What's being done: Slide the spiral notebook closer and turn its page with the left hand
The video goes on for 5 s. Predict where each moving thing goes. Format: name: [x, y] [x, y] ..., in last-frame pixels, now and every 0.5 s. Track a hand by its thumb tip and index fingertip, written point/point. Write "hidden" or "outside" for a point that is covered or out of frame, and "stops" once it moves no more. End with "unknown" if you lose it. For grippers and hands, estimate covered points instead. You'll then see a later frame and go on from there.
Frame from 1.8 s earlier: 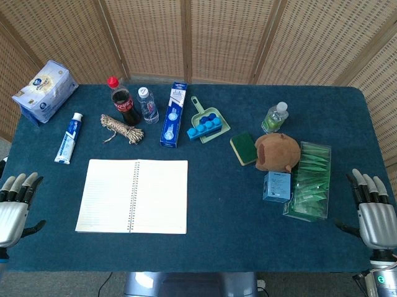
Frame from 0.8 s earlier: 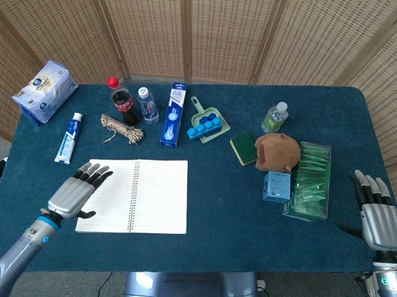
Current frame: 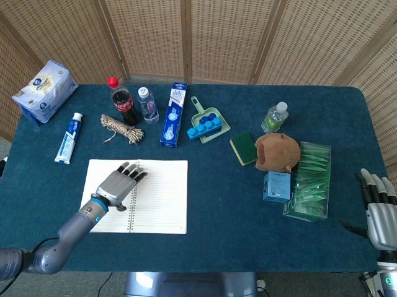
white spiral notebook: [133, 196] [133, 196] [133, 196] [132, 196] [128, 199] [118, 208] [108, 219] [101, 226] [97, 232] stops
left robot hand: [125, 209]/[148, 173] [116, 216]/[138, 180] [116, 217]/[138, 181] [122, 215]/[145, 181] [119, 218]/[141, 184] [106, 227]/[129, 191] [94, 239]/[118, 202] [85, 248]/[110, 210] [81, 255]/[107, 217] [80, 261]/[108, 223] [74, 273]/[103, 240]

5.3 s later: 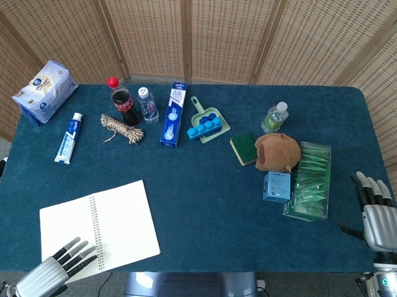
white spiral notebook: [97, 233] [97, 233] [97, 233] [97, 233] [98, 232] [100, 230] [102, 230] [102, 223] [98, 223] [96, 222] [115, 216]
left robot hand: [67, 286]/[97, 256] [56, 296]/[84, 280] [49, 293]/[73, 266] [53, 285]/[74, 259] [60, 279]/[80, 255] [63, 277]/[82, 254] [61, 271]/[70, 259] [53, 257]/[59, 248] [51, 253]/[57, 245] [56, 250]/[61, 244] [78, 245]/[83, 239]

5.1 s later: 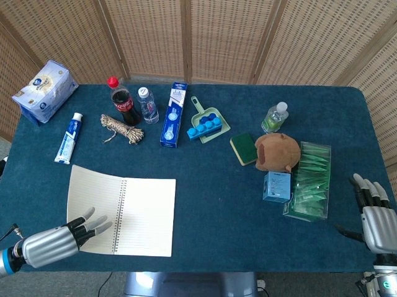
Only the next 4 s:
white spiral notebook: [120, 214] [137, 211] [143, 212] [148, 213] stops
left robot hand: [83, 243]/[89, 238] [108, 237]/[116, 233] [122, 241]/[139, 235] [133, 241]/[159, 234] [141, 230]/[166, 218] [149, 224]/[172, 207] [155, 219]/[177, 200] [152, 217]/[174, 198] [131, 206]/[150, 182]

